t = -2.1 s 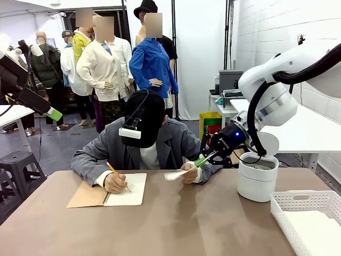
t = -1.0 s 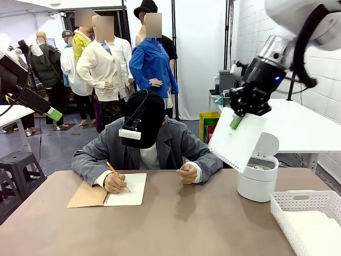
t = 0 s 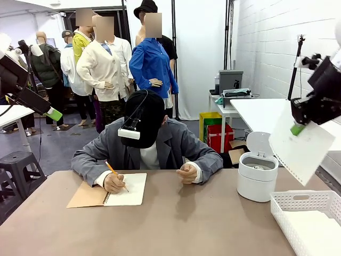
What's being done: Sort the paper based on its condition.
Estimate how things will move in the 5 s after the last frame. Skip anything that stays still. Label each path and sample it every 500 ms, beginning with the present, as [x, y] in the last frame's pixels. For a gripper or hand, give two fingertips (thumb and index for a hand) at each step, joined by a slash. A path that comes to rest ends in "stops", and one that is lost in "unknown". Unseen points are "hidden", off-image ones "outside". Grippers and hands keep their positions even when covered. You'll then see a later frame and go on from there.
white notebook sheet: [301, 145] [299, 142] [301, 158] [305, 184] [305, 197] [305, 204] [312, 209] [317, 214] [312, 218] [313, 219] [315, 222]
robot's right gripper: [294, 132]/[294, 132] [293, 131]/[293, 131] [295, 143]/[295, 143] [301, 177]/[301, 177] [300, 187]/[300, 187] [302, 196]/[302, 196] [307, 200]/[307, 200] [316, 205]/[315, 205] [314, 214]/[314, 214] [319, 213]/[307, 211] [338, 209]/[311, 206]

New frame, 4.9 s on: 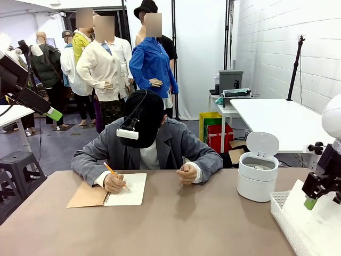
white notebook sheet: [314, 221] [315, 227] [316, 233] stops
robot's right gripper: [334, 211]/[309, 208] outside/[323, 194] outside/[329, 178] outside/[328, 177] outside/[328, 177] outside/[316, 174] [323, 144]/[297, 150] [265, 108]/[250, 118] [224, 94]/[212, 103] [201, 89]/[188, 96] [198, 92]/[185, 97]

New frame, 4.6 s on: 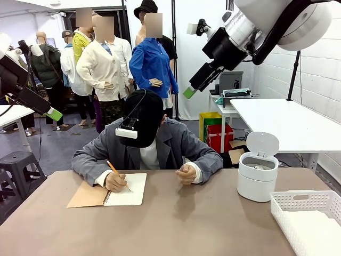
orange pencil: [119, 176] [119, 176] [119, 176] [118, 176] [117, 176] [116, 176] [115, 175] [114, 175] [112, 175] [100, 174] [90, 172]
hand on the left: [124, 179]/[127, 184] [124, 179]/[127, 184] [124, 179]/[127, 184] [123, 179]/[126, 184] [122, 179]/[124, 184] [121, 179]/[124, 184] [120, 179]/[123, 183] [118, 178]/[122, 183] [116, 178]/[120, 183] [107, 177]/[110, 183] [99, 175]/[103, 182]
hand on the right: [184, 170]/[176, 172] [184, 170]/[176, 172] [184, 170]/[176, 172] [184, 170]/[175, 172] [184, 170]/[175, 172] [184, 170]/[175, 172] [184, 170]/[175, 172] [183, 170]/[175, 172] [181, 171]/[173, 173] [172, 171]/[167, 175] [154, 176]/[153, 183]
robot's right gripper: [199, 90]/[186, 96] [198, 91]/[185, 97] [197, 92]/[184, 97] [184, 99]/[172, 105] [180, 102]/[169, 108] stops

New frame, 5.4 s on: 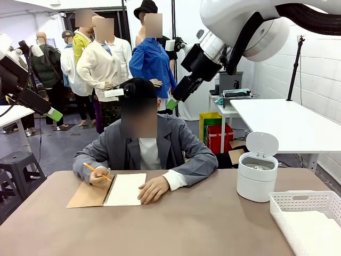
orange pencil: [97, 172] [112, 172] [118, 174] [118, 175] [117, 174] [92, 171] [94, 178] [92, 182] [98, 185] [102, 187] [102, 187]
hand on the left: [106, 174]/[108, 180] [118, 176]/[121, 180] [122, 176]/[125, 181] [122, 178]/[125, 182] [120, 177]/[124, 182] [100, 174]/[100, 178] [99, 180]/[100, 184] [93, 185]/[96, 189] [101, 189]/[103, 194] [105, 191]/[106, 197] [105, 191]/[105, 198]
hand on the right: [139, 188]/[138, 198] [136, 192]/[135, 204] [135, 193]/[135, 205] [135, 193]/[135, 205] [135, 193]/[135, 205] [136, 194]/[133, 205] [136, 195]/[133, 202] [139, 190]/[136, 196] [139, 187]/[136, 192] [142, 185]/[138, 191] [137, 183]/[142, 188]

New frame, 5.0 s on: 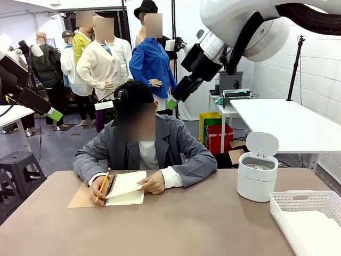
white notebook sheet: [128, 183] [128, 180] [132, 178] [144, 178] [143, 177] [129, 169] [131, 163] [163, 154] [187, 154] stops
orange pencil: [102, 187] [100, 186] [100, 186] [101, 185] [101, 184] [111, 169] [108, 170] [105, 171] [105, 172] [105, 173] [108, 173]
hand on the left: [105, 191]/[105, 198] [103, 191]/[103, 197] [104, 191]/[103, 197] [104, 191]/[104, 197] [104, 189]/[104, 195] [119, 172]/[125, 175] [115, 170]/[117, 174] [120, 176]/[113, 177] [119, 176]/[111, 178] [119, 176]/[111, 178] [119, 177]/[115, 180]
hand on the right: [137, 183]/[142, 188] [141, 181]/[140, 186] [144, 181]/[147, 185] [158, 176]/[151, 183] [158, 176]/[151, 183] [149, 169]/[146, 177] [151, 165]/[147, 172] [172, 162]/[164, 168] [183, 162]/[176, 166] stops

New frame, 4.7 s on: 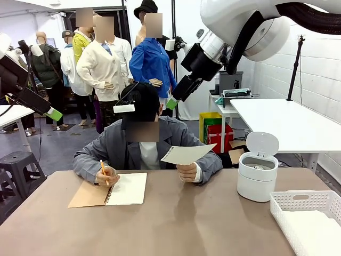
orange pencil: [104, 173] [111, 173] [116, 174] stops
hand on the left: [119, 177]/[111, 179] [119, 177]/[118, 181] [121, 178]/[124, 182] stops
robot's right gripper: [180, 101]/[169, 107] [182, 108]/[170, 109] [194, 128]/[181, 117] [204, 150]/[189, 132] [204, 151]/[190, 132] [209, 152]/[195, 133] [223, 162]/[207, 139] [212, 165]/[197, 140] [210, 165]/[195, 141] [210, 165]/[196, 142] [204, 160]/[198, 150]

